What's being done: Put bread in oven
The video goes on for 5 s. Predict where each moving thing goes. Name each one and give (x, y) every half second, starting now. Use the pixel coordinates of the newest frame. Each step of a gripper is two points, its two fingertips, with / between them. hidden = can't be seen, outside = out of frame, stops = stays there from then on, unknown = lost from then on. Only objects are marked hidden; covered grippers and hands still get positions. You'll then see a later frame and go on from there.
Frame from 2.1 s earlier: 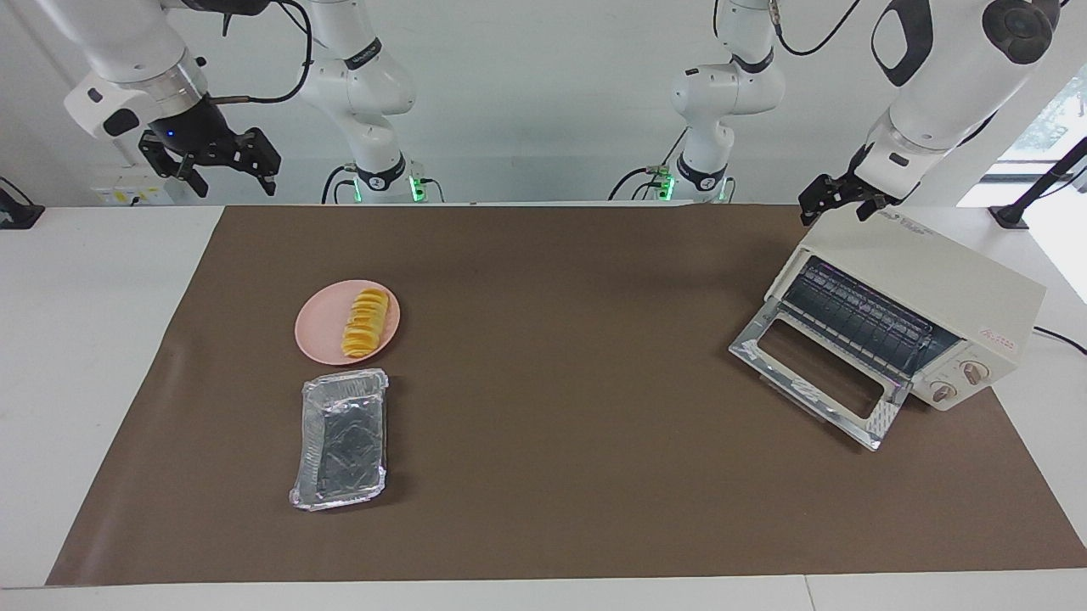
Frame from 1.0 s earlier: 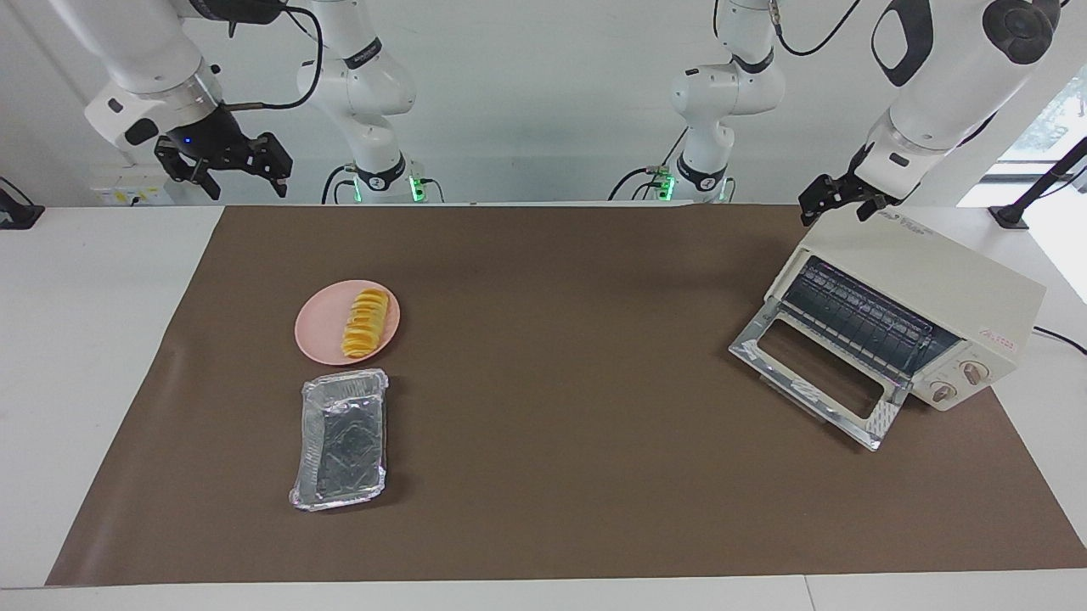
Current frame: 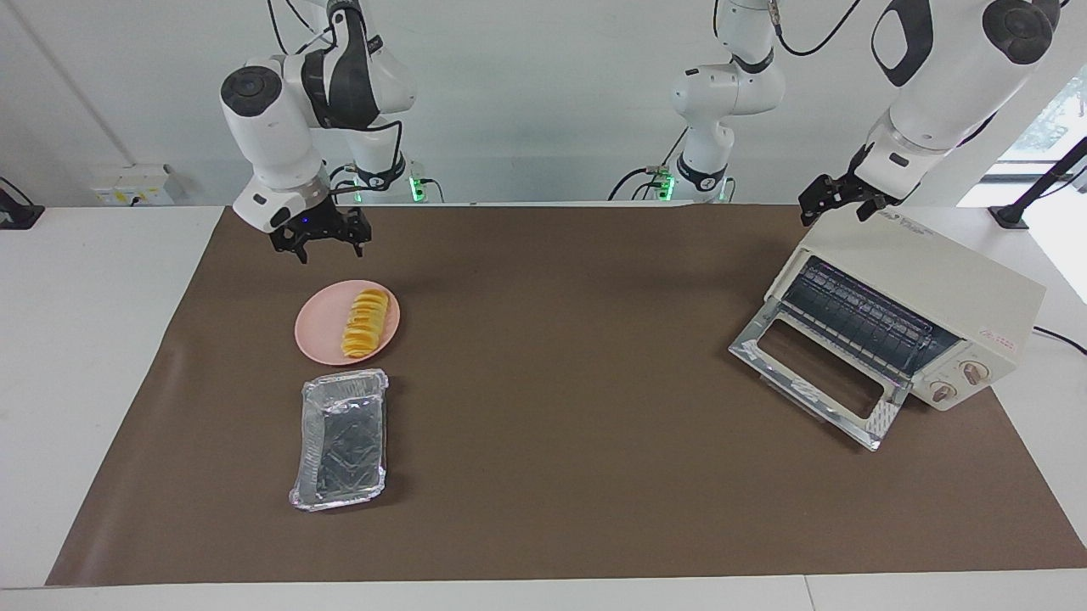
yellow ridged bread: (365, 322) (365, 322) (365, 322) (365, 322) (367, 322) (358, 316) (331, 328) (322, 381) (329, 408) (347, 453) (351, 453)
robot's right gripper: (316, 282)/(365, 276) (336, 325)/(383, 317) (344, 326)/(390, 318) (351, 328)/(385, 321) (365, 329)/(370, 327) (358, 319)/(362, 318) (326, 327)/(330, 326) (315, 378)/(320, 376) (335, 439)/(340, 437) (340, 455)/(344, 453) (334, 452)/(351, 444)

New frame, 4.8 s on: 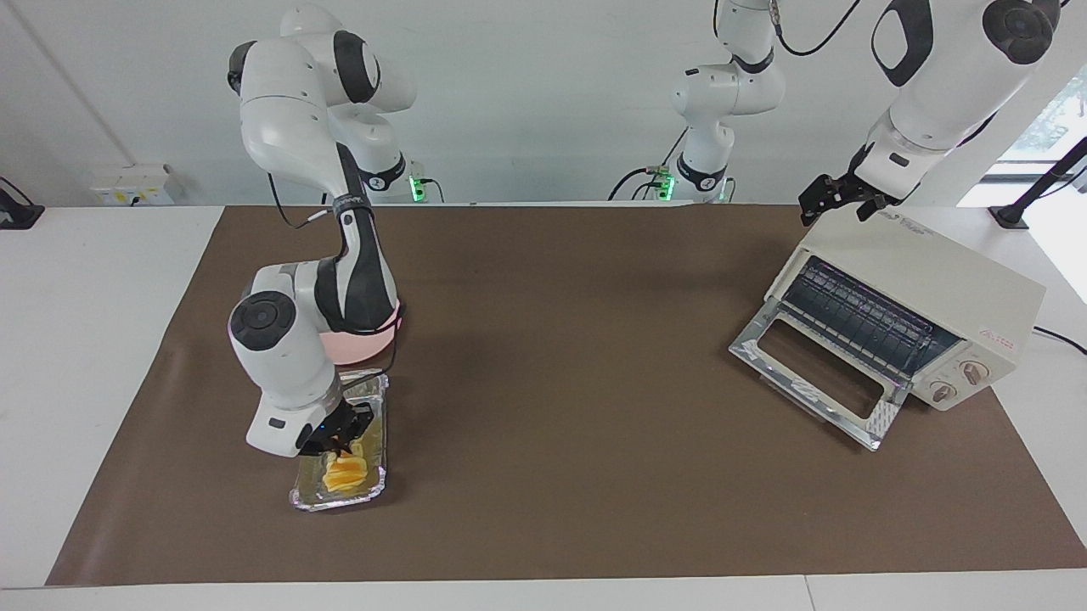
yellow ridged bread: (348, 453) (357, 451) (357, 451) (356, 451) (350, 446) (360, 428) (443, 365) (555, 333) (588, 335) stops
aluminium foil tray: (341, 440) (345, 440) (345, 440) (345, 439) (340, 436) (354, 419) (443, 351) (558, 318) (591, 323) (590, 330) (586, 331)
robot's left gripper: (808, 221)/(861, 216) (808, 221)/(861, 216) (808, 221)/(861, 216) (808, 221)/(861, 216) (808, 221)/(861, 216) (808, 221)/(861, 216) (808, 221)/(861, 216) (808, 221)/(861, 216) (808, 221)/(860, 216) (803, 221)/(856, 217) (780, 231)/(834, 229)
robot's right gripper: (341, 451)/(347, 448) (306, 447)/(353, 429) (261, 452)/(318, 431) (282, 457)/(320, 442) (302, 451)/(303, 450) (303, 429)/(304, 429) (394, 352)/(395, 352) (526, 312)/(527, 312) (557, 325)/(558, 325) (551, 331)/(555, 331) (515, 326)/(556, 325)

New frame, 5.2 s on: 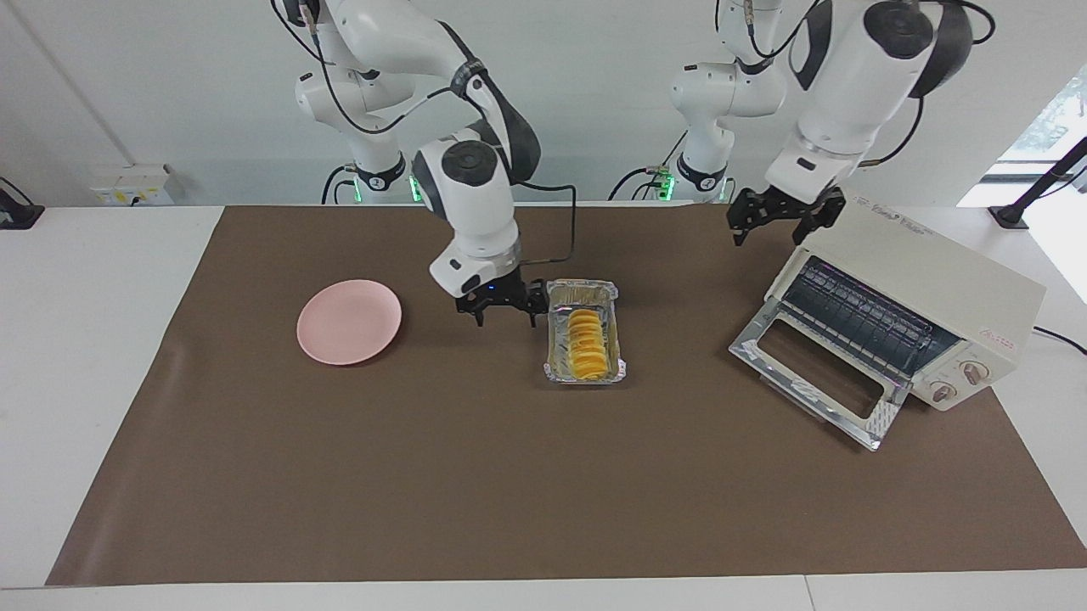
yellow ridged bread: (586, 343) (586, 343) (586, 343) (586, 343) (586, 343) (595, 347) (659, 361) (812, 365) (868, 341) (871, 334) (870, 329)
aluminium foil tray: (584, 331) (584, 331) (584, 331) (584, 331) (583, 331) (593, 335) (659, 351) (804, 355) (858, 330) (861, 324) (864, 321)
robot's left gripper: (731, 245)/(785, 244) (582, 291)/(632, 292) (539, 309)/(585, 311) (533, 319)/(566, 319) (549, 322)/(551, 322) (558, 325)/(559, 325) (666, 354)/(667, 354) (772, 353)/(772, 352) (819, 340)/(820, 340) (820, 333)/(820, 332) (831, 326)/(832, 326)
robot's right gripper: (470, 324)/(519, 324) (333, 325)/(390, 315) (257, 250)/(317, 239) (233, 215)/(294, 208) (213, 205)/(277, 199) stops

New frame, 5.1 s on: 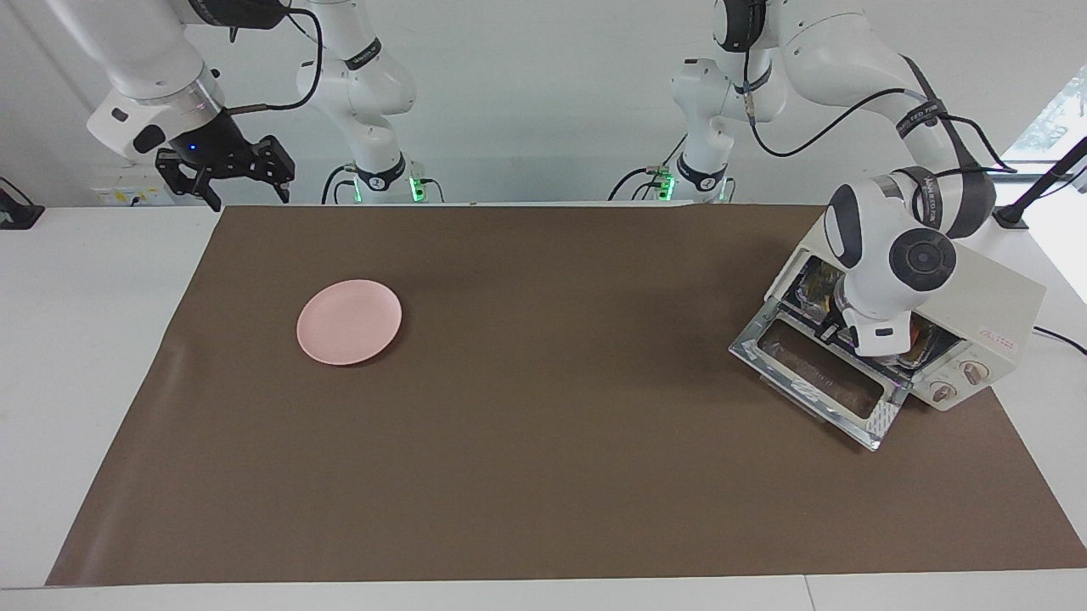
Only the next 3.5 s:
robot's left gripper: (831, 324)/(832, 323) (836, 333)/(851, 314) (853, 357)/(885, 320) (871, 329)/(905, 296) (864, 240)/(914, 227) (842, 212)/(897, 208) (826, 213)/(883, 212) (806, 214)/(864, 215)

